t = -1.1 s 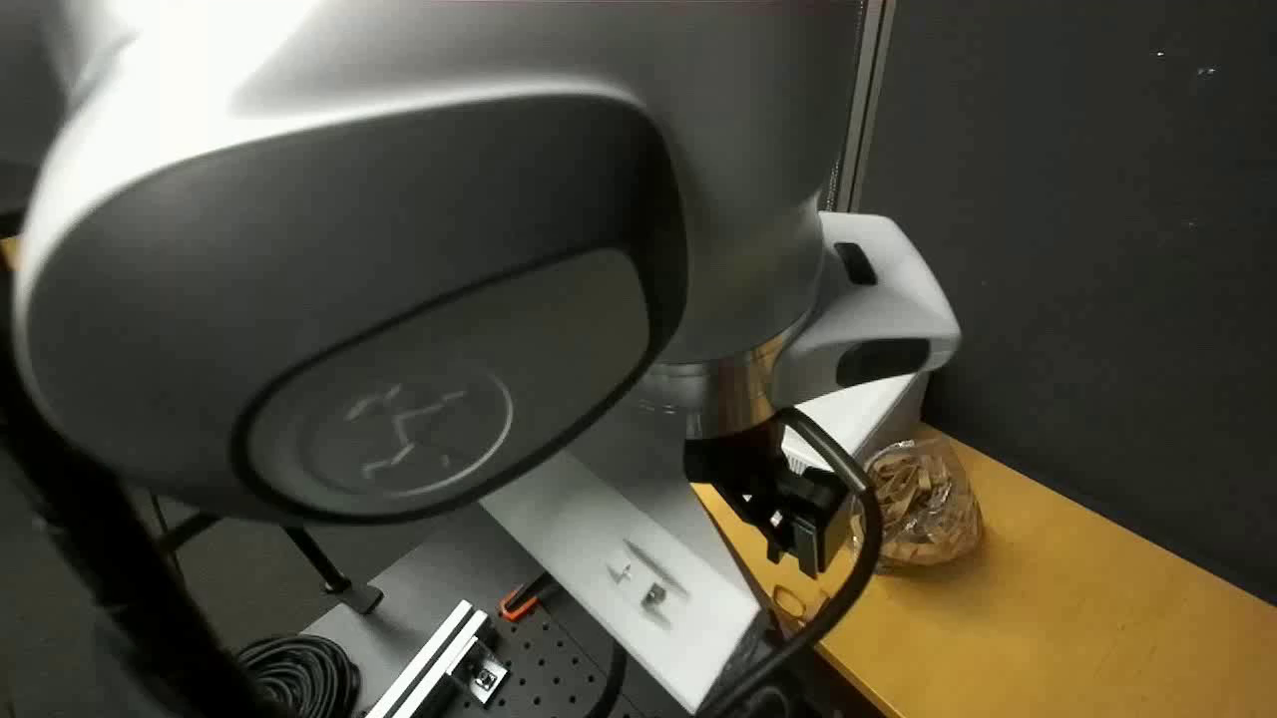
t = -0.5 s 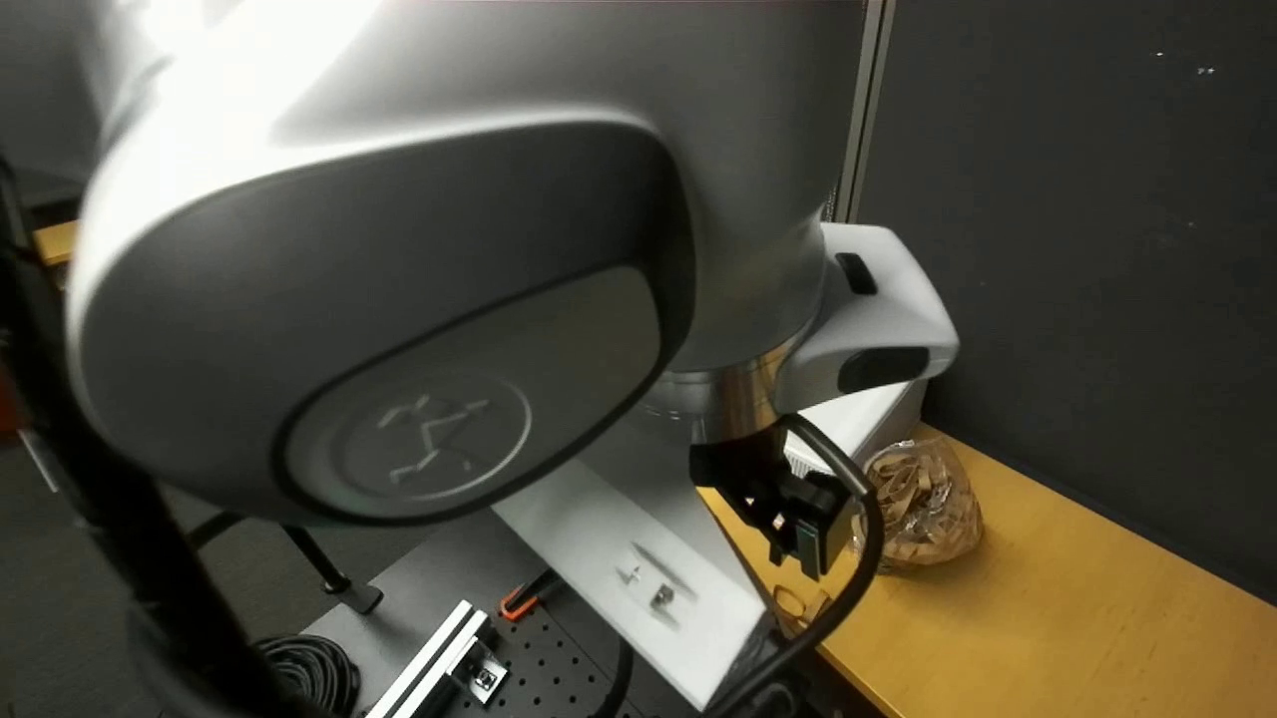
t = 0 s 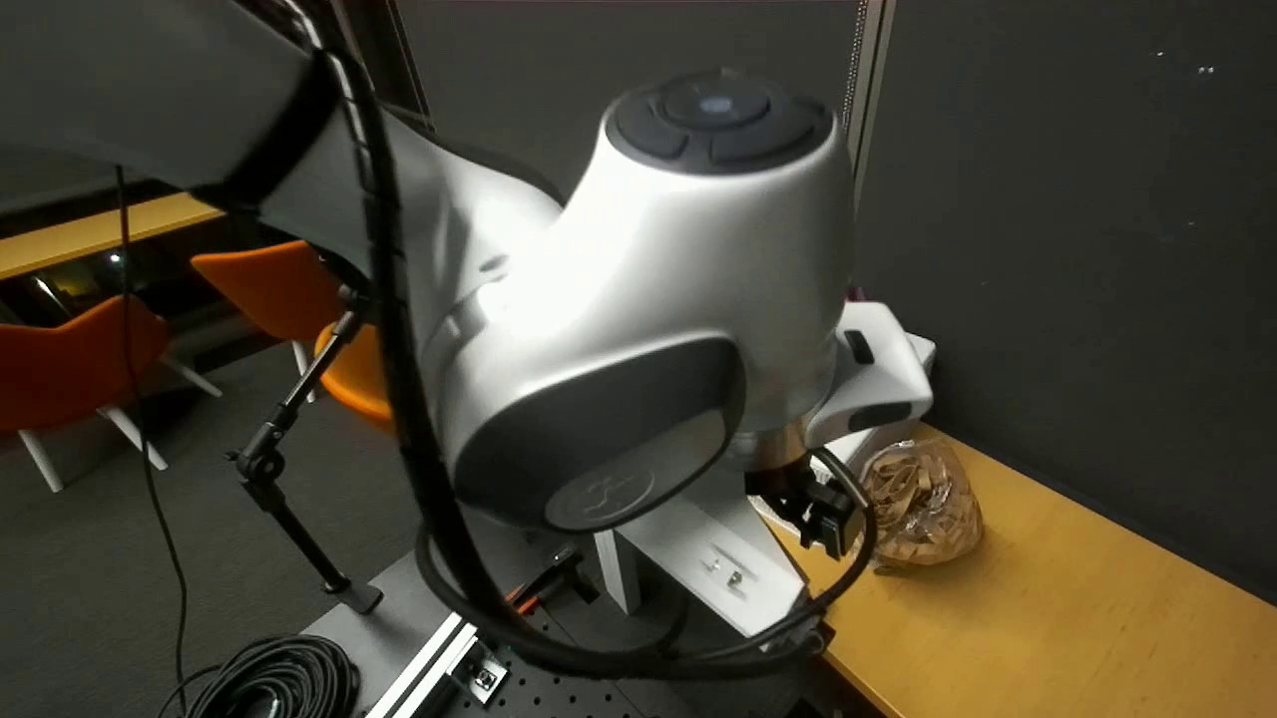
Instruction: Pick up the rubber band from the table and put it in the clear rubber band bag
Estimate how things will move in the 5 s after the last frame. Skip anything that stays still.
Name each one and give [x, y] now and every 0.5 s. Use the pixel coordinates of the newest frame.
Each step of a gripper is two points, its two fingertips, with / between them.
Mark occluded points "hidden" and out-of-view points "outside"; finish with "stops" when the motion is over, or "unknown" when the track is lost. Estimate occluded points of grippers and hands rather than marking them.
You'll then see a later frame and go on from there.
gripper: [808, 535]/[717, 478] [837, 614]/[758, 547] [850, 627]/[778, 572] [879, 650]/[808, 600] [841, 631]/[778, 590] [841, 629]/[779, 592] [826, 623]/[796, 605] [815, 613]/[813, 612] [824, 586]/[822, 585] [893, 554]/[890, 552] [911, 537]/[908, 535]

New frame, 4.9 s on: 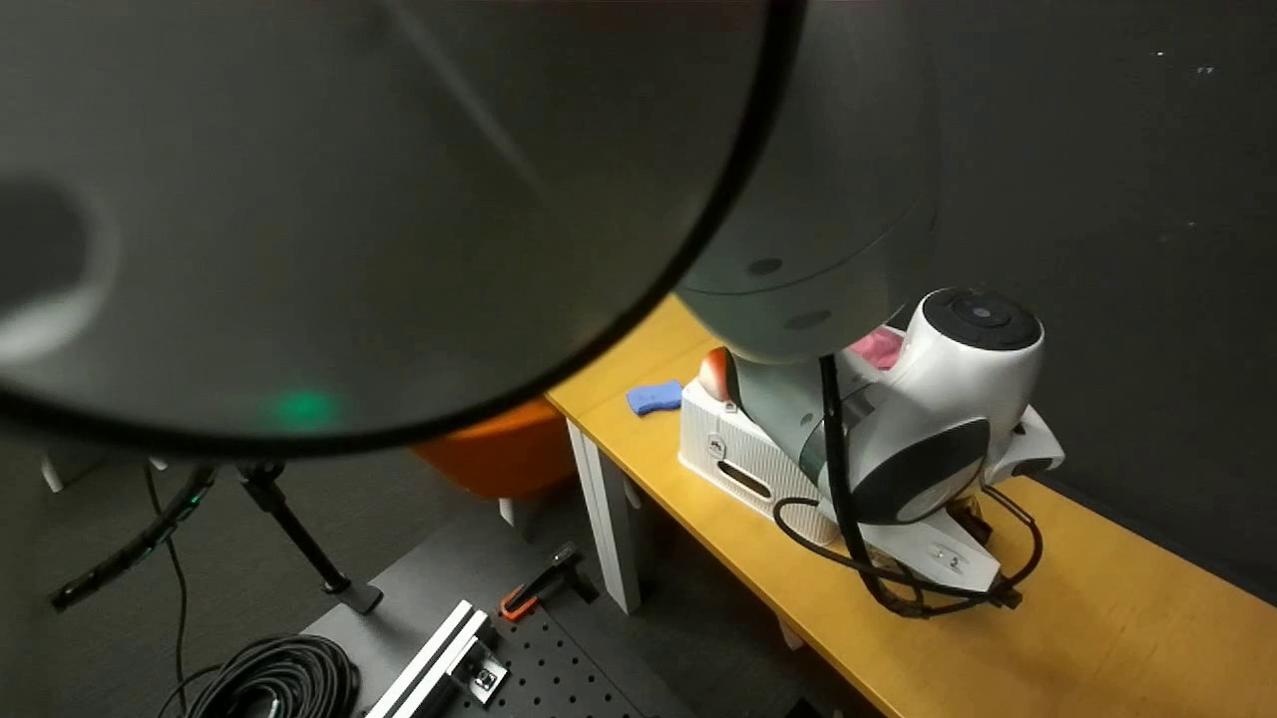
gripper: [909, 542]/[907, 541] [918, 521]/[915, 520] [935, 517]/[932, 517] [935, 502]/[933, 501] [923, 491]/[916, 488] [946, 493]/[895, 476] [940, 467]/[865, 442] [927, 440]/[854, 414] [923, 439]/[852, 414] [891, 374]/[825, 357] [923, 326]/[855, 309]

